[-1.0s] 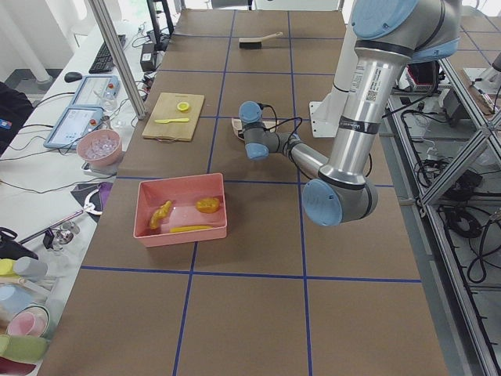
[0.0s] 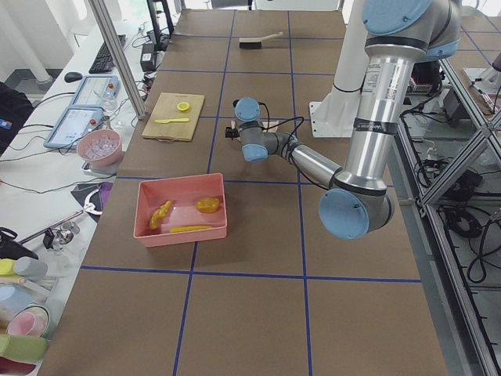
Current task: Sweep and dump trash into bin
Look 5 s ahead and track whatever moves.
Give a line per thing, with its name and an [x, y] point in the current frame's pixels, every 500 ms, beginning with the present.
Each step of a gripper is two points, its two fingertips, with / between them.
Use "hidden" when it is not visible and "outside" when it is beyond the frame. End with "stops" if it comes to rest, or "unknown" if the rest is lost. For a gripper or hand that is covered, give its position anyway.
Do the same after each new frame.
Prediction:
robot's left gripper: [233, 138]/[253, 138] [205, 174]/[227, 169] [197, 224]/[216, 207] [213, 252]/[223, 223] [235, 291]/[238, 258] [250, 304]/[250, 271] [248, 295]/[248, 265] [246, 281]/[248, 253] [242, 273]/[246, 246] stops

